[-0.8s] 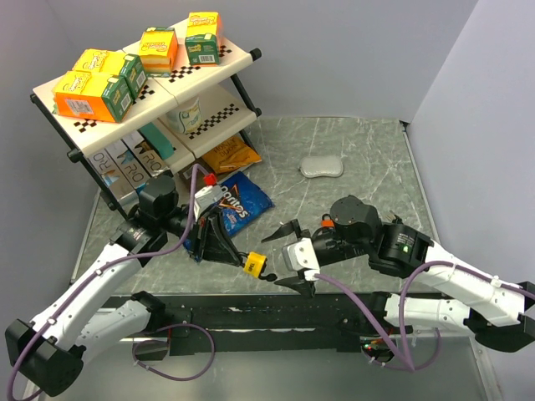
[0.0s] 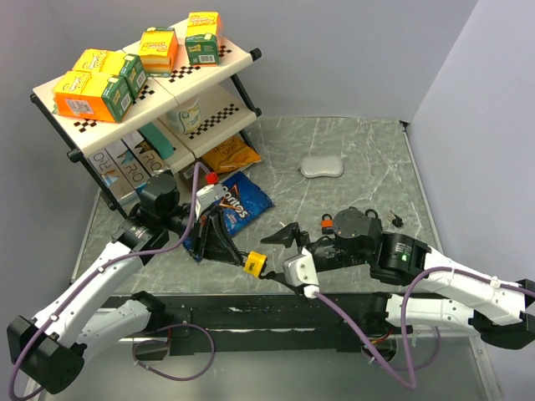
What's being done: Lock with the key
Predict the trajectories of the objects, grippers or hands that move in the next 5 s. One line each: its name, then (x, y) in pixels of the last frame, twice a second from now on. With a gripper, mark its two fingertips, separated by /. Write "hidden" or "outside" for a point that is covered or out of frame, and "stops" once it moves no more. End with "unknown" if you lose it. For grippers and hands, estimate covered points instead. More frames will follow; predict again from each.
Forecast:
yellow padlock: (253, 263) (253, 262) (254, 267) (254, 271) (252, 258) (252, 238) (256, 220) (258, 214) (257, 210) stops
robot's left gripper: (241, 261)/(240, 262) (241, 260)/(241, 261) (242, 267)/(241, 267) (242, 269)/(242, 270) (242, 262)/(242, 263) (239, 227)/(239, 228) (246, 219)/(246, 220) (251, 216)/(252, 217) (246, 209)/(247, 210) (253, 207)/(253, 208) (251, 209)/(252, 210)
robot's right gripper: (269, 275)/(260, 242) (266, 270)/(260, 249) (265, 272)/(261, 259) (263, 273)/(259, 262) (265, 266)/(262, 239) (273, 228)/(279, 215) (264, 211)/(269, 209) (262, 209)/(266, 208) (271, 209)/(276, 209) (265, 215)/(270, 215) (271, 210)/(275, 210)

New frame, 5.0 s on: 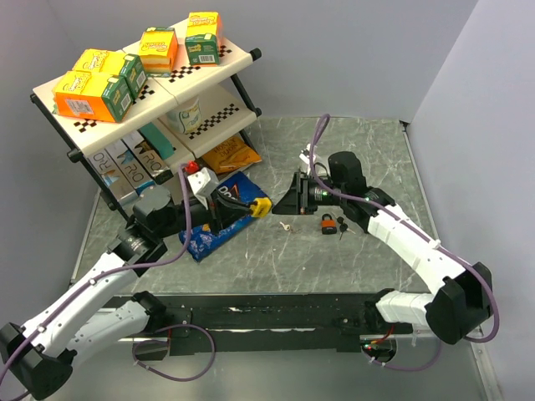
yellow padlock: (259, 207) (258, 208) (253, 208) (262, 217) hidden hidden (278, 229) (274, 234) (272, 235) stops
robot's left gripper: (250, 208)/(250, 209) (260, 209)/(260, 210) (245, 206)/(246, 206) (255, 212)/(255, 212) (256, 208)/(257, 208) (247, 203)/(259, 213) (205, 184)/(228, 191) (194, 181)/(219, 184) (194, 181)/(219, 183) (195, 183)/(220, 186) (198, 189)/(223, 194)
robot's right gripper: (272, 211)/(276, 211) (264, 215)/(268, 215) (278, 209)/(294, 197) (261, 235)/(271, 206) (256, 219)/(264, 198) (260, 217)/(267, 201) (270, 228)/(281, 221) (265, 235)/(279, 232) (263, 236)/(277, 235) (264, 233)/(278, 233) (259, 230)/(280, 230)

